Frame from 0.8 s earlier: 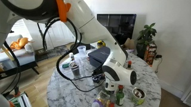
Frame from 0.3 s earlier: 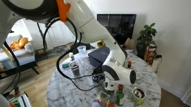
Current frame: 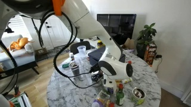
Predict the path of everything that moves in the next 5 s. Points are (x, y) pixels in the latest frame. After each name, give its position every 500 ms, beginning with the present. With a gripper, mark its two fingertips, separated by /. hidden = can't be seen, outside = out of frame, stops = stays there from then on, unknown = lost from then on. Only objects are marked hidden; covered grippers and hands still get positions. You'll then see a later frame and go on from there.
open metal can with green and white label: (96, 79) (94, 80) (93, 81) (93, 82) (92, 83) (90, 85) (88, 86) (88, 86) (87, 86) (87, 87) (86, 84)
gripper: (92, 78)/(98, 73) (89, 80)/(94, 74) (88, 80)/(94, 74) (88, 81)/(93, 75) (86, 83)/(91, 77) (84, 86)/(91, 79) (87, 84)/(94, 76) (82, 90)/(91, 81) (82, 93)/(92, 85) (83, 94)/(92, 88) (83, 87)/(86, 84)

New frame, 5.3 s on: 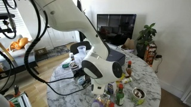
open metal can with green and white label: (84, 81) (80, 71) (73, 65) (64, 60) (64, 63) (63, 66) (60, 71) (60, 72) (61, 73) stops
gripper: (84, 83)/(85, 83) (81, 78)/(81, 77) (72, 66)/(72, 66) (65, 59)/(65, 59) (67, 63)/(67, 63) (65, 65)/(65, 65) (64, 70)/(63, 69) (64, 71)/(63, 71) (64, 73)/(61, 70) (61, 69)/(54, 63) (59, 56)/(54, 49)

